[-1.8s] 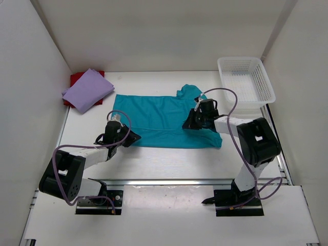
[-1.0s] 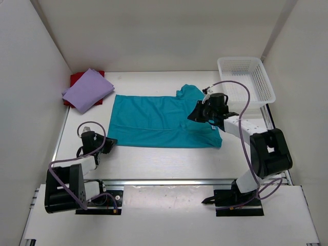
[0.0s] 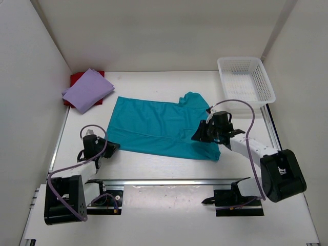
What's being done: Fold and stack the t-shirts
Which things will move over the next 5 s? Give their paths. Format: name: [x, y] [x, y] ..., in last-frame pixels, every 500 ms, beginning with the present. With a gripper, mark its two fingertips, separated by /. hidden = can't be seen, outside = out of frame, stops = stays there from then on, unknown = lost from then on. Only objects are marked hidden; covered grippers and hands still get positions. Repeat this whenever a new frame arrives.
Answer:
robot's left gripper: [119, 145]/[119, 145] [127, 138]/[128, 137] [131, 136]/[132, 135] [131, 133]/[132, 132] [132, 132]/[132, 131] [135, 128]/[136, 127] [131, 128]/[132, 127] [131, 125]/[132, 125] [131, 125]/[132, 124] [118, 112]/[120, 110] [115, 98]/[121, 92]
robot's right gripper: [192, 138]/[193, 138] [195, 90]/[201, 91] [191, 87]/[191, 87] [191, 84]/[199, 85] [191, 94]/[191, 94] [193, 96]/[193, 96] [198, 133]/[202, 133] [192, 114]/[196, 115] [192, 113]/[192, 113] [201, 81]/[201, 81] [201, 87]/[201, 87]

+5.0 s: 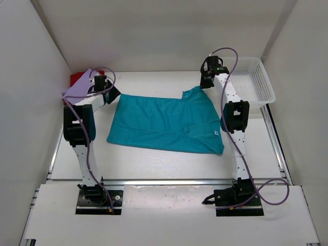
teal t-shirt: [167, 122] [167, 122] [167, 123] [165, 126] [163, 130] [164, 133] [164, 134] [164, 136] stops
robot's left gripper: [114, 98]/[120, 93] [121, 92]/[125, 90] [121, 98]/[121, 98] [114, 97]/[114, 97] [111, 102]/[111, 102] [108, 114]/[108, 113] [103, 116]/[106, 111] [122, 128]/[124, 125] [121, 122]/[124, 117] [130, 124]/[133, 120] [122, 127]/[124, 123]
robot's right gripper: [201, 87]/[201, 87] [198, 87]/[198, 87] [200, 89]/[200, 89] [203, 94]/[203, 94] [207, 115]/[207, 115] [210, 136]/[210, 136] [207, 141]/[208, 141] [197, 145]/[197, 145] [203, 136]/[205, 136] [208, 123]/[211, 125] [214, 123]/[215, 124]

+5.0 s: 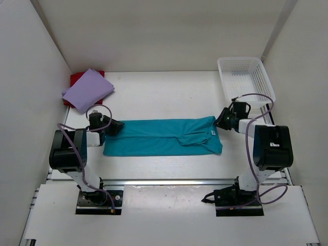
teal t-shirt: [163, 137] [163, 137] [163, 137] [164, 137] [164, 137] [163, 138] [163, 139] [163, 139] [162, 141] [161, 141] [156, 137]
robot's left gripper: [122, 127]/[124, 123] [157, 127]/[161, 125] [178, 143]/[182, 141] [183, 141]/[184, 140] [180, 143]/[180, 143] [182, 144]/[182, 144] [181, 144]/[181, 144] [180, 144]/[180, 144] [171, 149]/[176, 146] [159, 127]/[164, 123] [146, 125]/[149, 121]
robot's right gripper: [214, 123]/[215, 124] [197, 130]/[199, 130] [204, 138]/[207, 139] [207, 137]/[210, 138] [206, 138]/[207, 138] [204, 141]/[204, 141] [203, 147]/[203, 147] [203, 150]/[203, 150] [205, 153]/[207, 154] [211, 129]/[214, 131] [209, 123]/[209, 123]

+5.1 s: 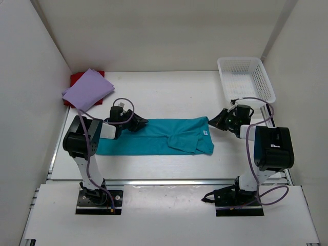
teal t-shirt: [155, 137] [150, 134] [150, 134] [151, 134] [156, 133] [156, 133] [153, 123] [155, 112] [157, 108] [158, 109] [165, 119]
robot's left gripper: [145, 125]/[147, 121] [140, 123]/[142, 119] [141, 124]/[143, 120] [140, 123]/[142, 120] [137, 122]/[138, 119] [135, 114]/[137, 111] [143, 129]/[144, 128] [136, 140]/[140, 137] [133, 144]/[138, 142] [131, 142]/[136, 140] [136, 148]/[143, 146]
robot's right gripper: [209, 122]/[209, 122] [197, 118]/[199, 119] [193, 116]/[196, 117] [194, 117]/[194, 117] [204, 118]/[204, 118] [198, 112]/[202, 114] [183, 122]/[183, 122] [177, 85]/[182, 85] [162, 128]/[166, 127] [143, 134]/[145, 134] [177, 145]/[178, 146]

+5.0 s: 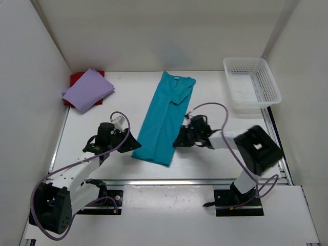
teal t-shirt: [165, 119] [171, 121] [170, 119] [169, 117] [169, 114] [169, 112] [168, 117] [167, 122] [167, 125] [165, 124] [163, 124]
robot's left gripper: [135, 146]/[141, 145] [137, 158]/[147, 157] [148, 160]/[148, 160] [145, 161]/[145, 161] [150, 115]/[150, 115] [150, 106]/[154, 103] [155, 124]/[159, 121] [152, 143]/[155, 141] [152, 120]/[156, 117] [140, 118]/[145, 113] [137, 149]/[145, 146]
robot's right gripper: [173, 145]/[174, 145] [187, 162]/[190, 162] [184, 168]/[184, 168] [186, 166]/[186, 166] [191, 117]/[191, 117] [187, 109]/[188, 109] [184, 123]/[184, 123] [184, 142]/[184, 142] [187, 143]/[187, 143] [186, 144]/[186, 144] [184, 148]/[188, 148]

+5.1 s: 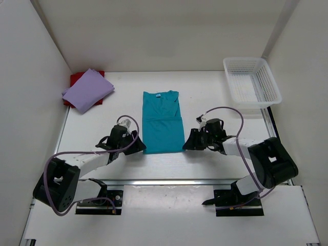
teal t-shirt: [162, 124] [162, 124] [162, 138] [166, 124] [167, 113] [167, 112] [166, 119] [166, 125] [166, 125] [166, 125] [175, 115]
robot's left gripper: [137, 150]/[146, 147] [145, 151]/[146, 151] [140, 164]/[140, 164] [146, 120]/[146, 120] [142, 100]/[146, 96] [157, 104]/[162, 100] [154, 135]/[158, 132] [152, 118]/[155, 115] [145, 117]/[149, 111] [138, 128]/[147, 123] [165, 121]/[165, 121]
robot's right gripper: [183, 148]/[186, 148] [182, 148]/[182, 148] [180, 165]/[180, 165] [184, 116]/[184, 116] [182, 93]/[182, 93] [181, 102]/[181, 102] [180, 133]/[180, 133] [178, 115]/[178, 115] [178, 113]/[178, 113] [178, 114]/[183, 114] [184, 124]/[189, 125]

